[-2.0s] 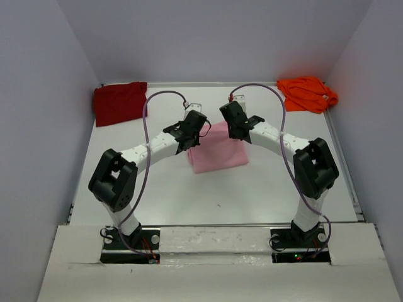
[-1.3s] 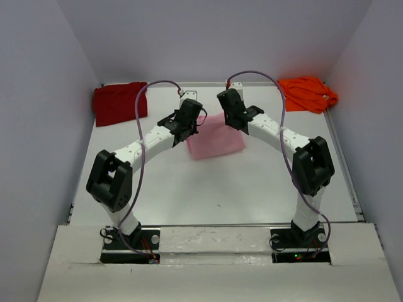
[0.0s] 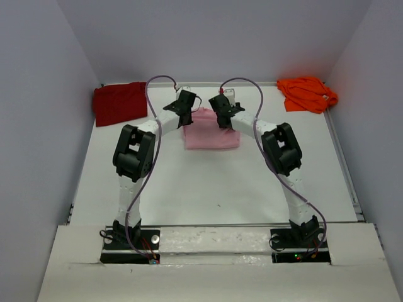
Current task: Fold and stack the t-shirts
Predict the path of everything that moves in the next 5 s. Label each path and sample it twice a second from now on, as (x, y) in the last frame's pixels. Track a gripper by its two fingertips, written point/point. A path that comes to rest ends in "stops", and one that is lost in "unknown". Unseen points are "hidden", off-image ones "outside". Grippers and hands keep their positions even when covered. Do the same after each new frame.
pink t-shirt: (212, 130) (212, 130) (213, 134) (214, 140) (216, 146) (223, 172) (224, 174) stops
left gripper: (187, 121)/(190, 121) (172, 102)/(191, 106) (179, 112)/(195, 115) (188, 127)/(198, 129) (197, 143)/(201, 144) (197, 166)/(201, 166) (196, 154)/(200, 155) (190, 150)/(194, 150) (185, 149)/(188, 148) (180, 150)/(182, 147) (181, 152)/(184, 150)
right gripper: (224, 126)/(227, 126) (222, 120)/(243, 118) (221, 130)/(242, 127) (220, 142)/(240, 139) (219, 155)/(238, 151) (227, 181)/(245, 177) (223, 163)/(244, 159) (210, 187)/(228, 178) (211, 200)/(227, 189) (212, 209)/(227, 198) (214, 207)/(222, 201)

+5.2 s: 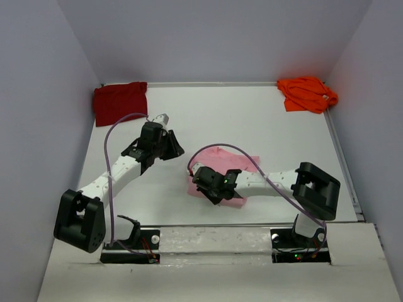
pink t-shirt: (222, 177) (222, 176) (222, 176) (222, 176) (222, 176) (222, 176) (221, 176) (221, 174) (211, 155) (203, 130) (174, 116)
left gripper: (182, 154)/(184, 152) (183, 160)/(185, 157) (184, 168)/(186, 166) (181, 179)/(190, 174) (183, 188)/(197, 181) (188, 188)/(200, 181) (191, 182)/(197, 178) (194, 172)/(196, 170) (189, 146)/(191, 144) (186, 116)/(188, 114) (156, 104)/(158, 102)
right gripper: (215, 204)/(219, 202) (217, 202)/(220, 200) (218, 201)/(221, 199) (218, 201)/(221, 199) (218, 201)/(221, 199) (218, 201)/(221, 199) (217, 203)/(224, 197) (214, 201)/(228, 190) (214, 198)/(232, 187) (218, 204)/(236, 194) (217, 208)/(235, 197)

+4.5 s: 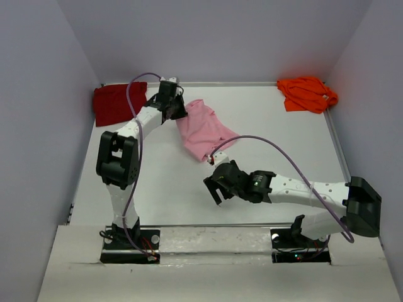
pink t-shirt: (203, 130) (174, 116) (150, 102) (146, 95) (138, 91) (129, 91) (123, 93) (122, 96) (122, 100) stops
left gripper: (186, 116)/(188, 114) (156, 104)/(158, 102) (133, 91)/(135, 89) (129, 83)/(130, 81) (117, 84)/(119, 82) (107, 85)/(109, 83) (102, 86)/(105, 83) (104, 89)/(110, 84) (106, 91)/(115, 84) (119, 90)/(132, 82) (145, 98)/(162, 92)
right gripper: (219, 204)/(236, 194) (217, 208)/(235, 197) (217, 212)/(235, 201) (216, 215)/(234, 204) (214, 217)/(232, 205) (213, 217)/(230, 206) (212, 217)/(230, 206) (212, 217)/(230, 206) (212, 217)/(230, 206) (212, 214)/(230, 203) (212, 196)/(232, 187)

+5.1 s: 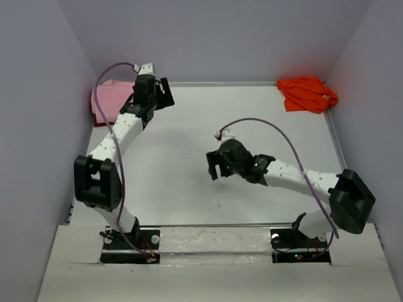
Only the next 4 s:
left gripper: (156, 109)/(174, 104) (156, 142)/(174, 139) (159, 147)/(178, 144) (160, 147)/(179, 145) (160, 147)/(179, 145) (160, 147)/(179, 145) (154, 145)/(172, 141) (150, 144)/(168, 139) (150, 144)/(168, 139)
right gripper: (213, 180)/(234, 174) (222, 97)/(243, 100) (251, 98)/(269, 100) (272, 96)/(290, 99) (273, 103)/(289, 107) (250, 97)/(271, 101) (247, 134)/(268, 137) (245, 156)/(267, 158) (246, 155)/(267, 157)

